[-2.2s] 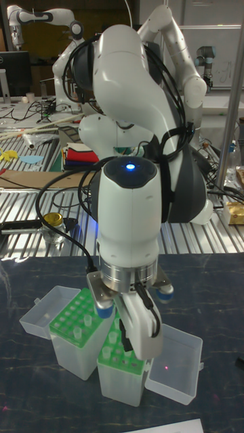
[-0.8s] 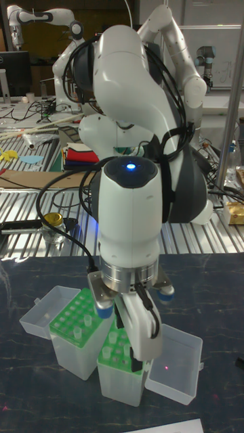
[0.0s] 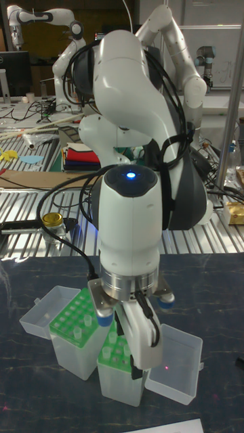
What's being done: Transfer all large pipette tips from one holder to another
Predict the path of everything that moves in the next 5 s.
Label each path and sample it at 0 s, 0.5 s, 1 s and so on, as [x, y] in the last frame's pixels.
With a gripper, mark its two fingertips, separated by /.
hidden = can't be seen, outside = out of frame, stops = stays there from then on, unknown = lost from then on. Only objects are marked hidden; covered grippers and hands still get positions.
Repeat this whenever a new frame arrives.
translucent large pipette tip: [127, 366] [127, 366] [127, 366] [127, 366] [127, 366] [127, 367] [129, 368] [129, 368] [128, 364] [126, 358] [125, 346]
robot gripper: [121, 334]/[137, 378] [121, 335]/[137, 378] [120, 336]/[137, 379] [121, 339]/[136, 376] [123, 343]/[134, 370] [125, 347]/[132, 365] [126, 350]/[131, 362] [126, 349]/[130, 358] [125, 343]/[130, 352] [124, 334]/[129, 343] [123, 322]/[129, 329]

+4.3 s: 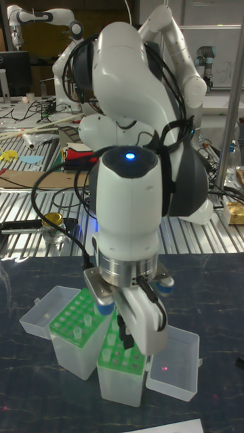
translucent large pipette tip: [127, 362] [126, 351] [125, 339] [124, 330] [128, 316] [125, 306] [118, 299] [108, 291] [100, 285] [86, 285] [79, 285]
robot gripper: [125, 339]/[129, 348] [124, 327]/[129, 335] [123, 314]/[129, 321] [122, 304]/[129, 311] [122, 291]/[130, 297] [117, 282]/[126, 288] [109, 276]/[119, 280] [100, 269]/[110, 272] [92, 263]/[103, 266] [78, 263]/[89, 264] [71, 263]/[82, 264]

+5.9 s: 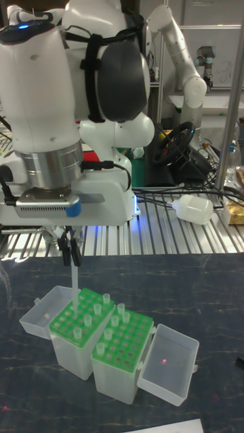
translucent large pipette tip: [75, 287] [75, 290] [74, 293] [75, 297] [75, 300] [76, 308] [76, 316] [77, 327] [78, 338] [78, 340] [78, 340]
robot gripper: [67, 265]/[78, 266] [67, 268]/[77, 269] [66, 272]/[77, 272] [67, 275]/[77, 276] [68, 279]/[78, 280] [68, 288]/[78, 288] [67, 295]/[79, 296] [64, 298]/[84, 299] [60, 302]/[89, 303] [56, 302]/[93, 304] [51, 302]/[98, 304]

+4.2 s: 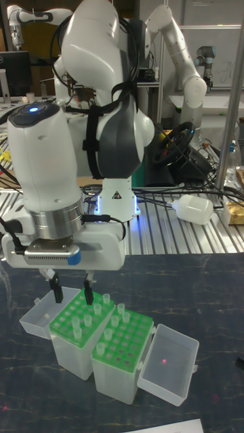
robot gripper: [59, 302]/[90, 304] [54, 302]/[95, 304] [51, 300]/[98, 306] [54, 296]/[98, 308] [62, 290]/[100, 310] [75, 283]/[108, 310] [90, 277]/[118, 306] [105, 273]/[127, 305] [120, 272]/[135, 306] [124, 277]/[134, 311] [128, 283]/[133, 318]

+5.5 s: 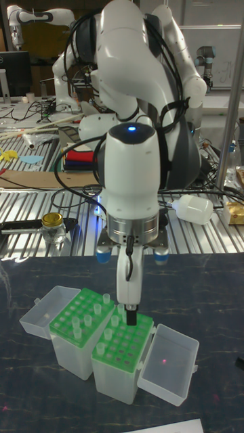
translucent large pipette tip: [126, 333] [126, 333] [126, 333] [126, 333] [126, 333] [126, 333] [125, 334] [125, 333] [125, 329] [125, 324] [126, 320]
green-topped tip holder with clear lid: [140, 359] [140, 359] [140, 359] [140, 359] [140, 359] [140, 359] [140, 359] [138, 358] [137, 358] stops
robot gripper: [132, 290]/[132, 325] [130, 294]/[130, 329] [128, 299]/[127, 334] [127, 300]/[126, 335] [126, 301]/[124, 335] [126, 304]/[124, 332] [126, 308]/[125, 327] [126, 314]/[125, 321] [126, 309]/[126, 316] [127, 303]/[127, 310] [127, 298]/[127, 304]

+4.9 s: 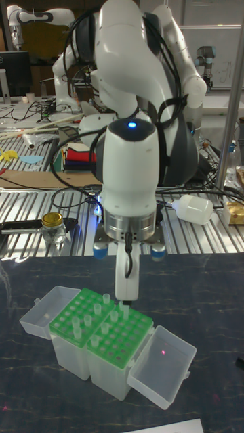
translucent large pipette tip: [126, 320] [127, 309] [128, 298] [129, 291] [131, 283] [130, 277] [125, 272] [120, 267] [114, 263] [106, 261] [98, 259]
robot gripper: [127, 298]/[127, 304] [128, 286]/[130, 293] [130, 274]/[132, 281] [131, 267]/[134, 273] [131, 259]/[137, 265] [129, 253]/[136, 258] [123, 248]/[131, 252] [118, 244]/[127, 247] [111, 240]/[121, 243] [102, 238]/[113, 240] [94, 235]/[105, 237]

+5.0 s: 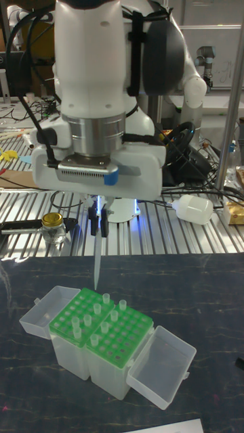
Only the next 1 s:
translucent large pipette tip: [98, 259] [93, 260] [88, 262]
robot gripper: [94, 235]/[105, 237] [89, 238]/[100, 239] [84, 240]/[95, 240]

